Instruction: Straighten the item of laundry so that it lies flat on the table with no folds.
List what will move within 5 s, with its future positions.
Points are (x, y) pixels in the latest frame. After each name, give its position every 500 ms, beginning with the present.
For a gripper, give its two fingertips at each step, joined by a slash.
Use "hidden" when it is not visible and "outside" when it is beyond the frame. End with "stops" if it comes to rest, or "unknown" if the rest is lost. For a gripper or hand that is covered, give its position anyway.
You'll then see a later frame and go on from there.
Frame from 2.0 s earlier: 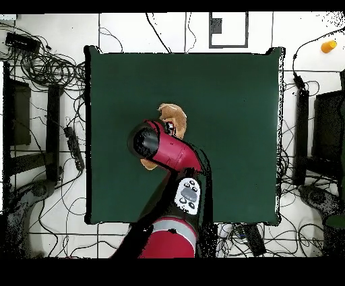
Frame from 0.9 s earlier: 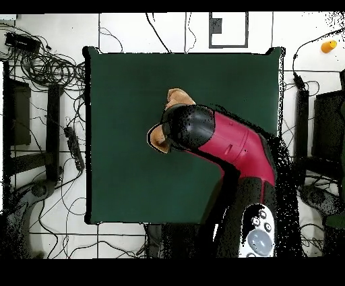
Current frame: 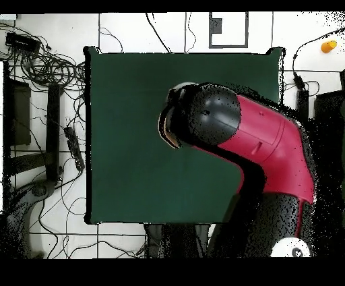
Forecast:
gripper: (202, 97)/(202, 97) (199, 85)/(215, 86) (201, 78)/(218, 79) (198, 79)/(214, 80) (194, 76)/(208, 77) (190, 86)/(203, 87) (190, 94)/(201, 95) (192, 102)/(203, 103) (190, 117)/(201, 118) (188, 127)/(199, 128) (184, 127)/(195, 128)

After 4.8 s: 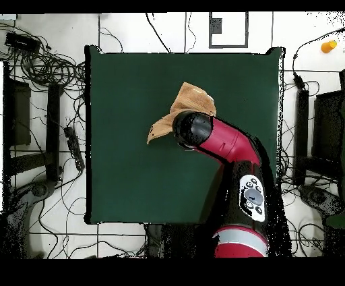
gripper: (187, 127)/(198, 128) (182, 127)/(193, 128) (176, 126)/(186, 127) (173, 127)/(183, 129) (170, 129)/(180, 132) (150, 142)/(160, 146) (139, 149)/(149, 154) (135, 147)/(145, 152) (136, 135)/(146, 141) (170, 119)/(181, 125) (210, 113)/(220, 121)

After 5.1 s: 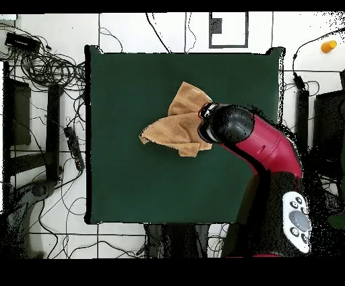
tan towel: (185, 122) (185, 122) (185, 122) (185, 122) (185, 122) (185, 122) (185, 122) (185, 122) (182, 124) (179, 125) (179, 126)
gripper: (213, 114)/(222, 121) (209, 115)/(218, 122) (196, 118)/(206, 124) (192, 125)/(201, 131) (193, 131)/(202, 137) (199, 141)/(207, 146) (199, 140)/(207, 146) (198, 141)/(206, 146) (190, 144)/(199, 149) (183, 149)/(191, 154) (180, 152)/(189, 157)

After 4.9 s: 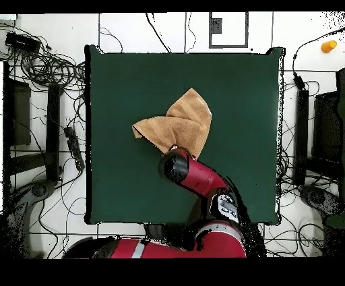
gripper: (182, 151)/(190, 156) (174, 155)/(182, 161) (163, 160)/(171, 166) (162, 162)/(169, 169) (154, 165)/(161, 172) (142, 169)/(149, 176) (135, 169)/(141, 177) (147, 168)/(152, 176) (164, 158)/(170, 166) (177, 150)/(184, 158) (186, 145)/(193, 153)

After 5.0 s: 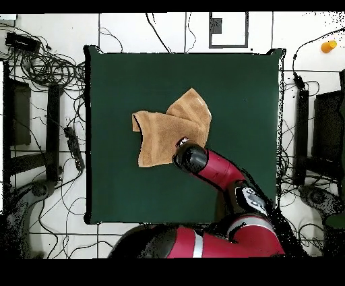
tan towel: (174, 130) (174, 130) (175, 131) (175, 131) (183, 136) (203, 145) (226, 154) stops
gripper: (187, 145)/(194, 152) (188, 144)/(195, 151) (189, 145)/(196, 151) (193, 148)/(194, 148) (199, 150)/(199, 150) (236, 163)/(236, 163) (251, 175)/(257, 181) (250, 175)/(258, 183) (239, 166)/(247, 174) (222, 156)/(231, 163) (215, 156)/(223, 163)

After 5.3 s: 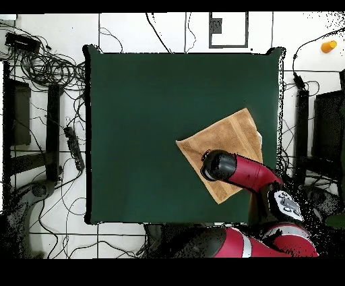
gripper: (212, 160)/(220, 166) (212, 159)/(220, 166) (212, 158)/(220, 164) (214, 143)/(223, 150) (223, 111)/(232, 118) (227, 91)/(235, 98) (223, 95)/(231, 101) (225, 91)/(233, 97) (241, 80)/(250, 87) (261, 82)/(269, 90) (258, 102)/(267, 109)

